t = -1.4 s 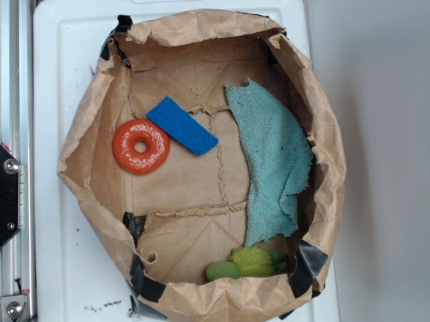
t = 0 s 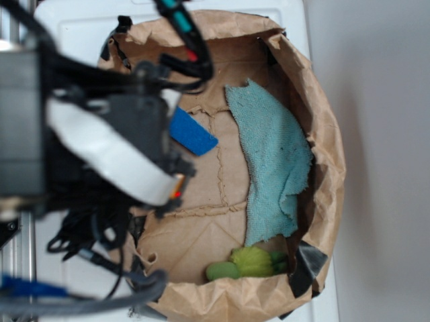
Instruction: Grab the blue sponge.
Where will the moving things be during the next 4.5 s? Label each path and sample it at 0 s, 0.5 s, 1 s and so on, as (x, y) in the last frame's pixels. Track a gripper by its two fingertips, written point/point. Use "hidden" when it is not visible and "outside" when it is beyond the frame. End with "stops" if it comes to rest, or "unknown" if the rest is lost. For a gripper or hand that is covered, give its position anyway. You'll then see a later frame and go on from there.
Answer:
blue sponge: (182, 126) hidden hidden hidden (182, 126) (181, 126) (179, 126) (179, 122) (184, 130) (188, 140)
black robot gripper: (114, 205)/(124, 124) (162, 193)/(175, 121) (181, 184)/(205, 121) (179, 171)/(205, 114) (177, 158)/(205, 107) (182, 151)/(209, 101) (191, 153)/(214, 103) (199, 145)/(212, 116) (200, 151)/(212, 127) (199, 160)/(212, 134)

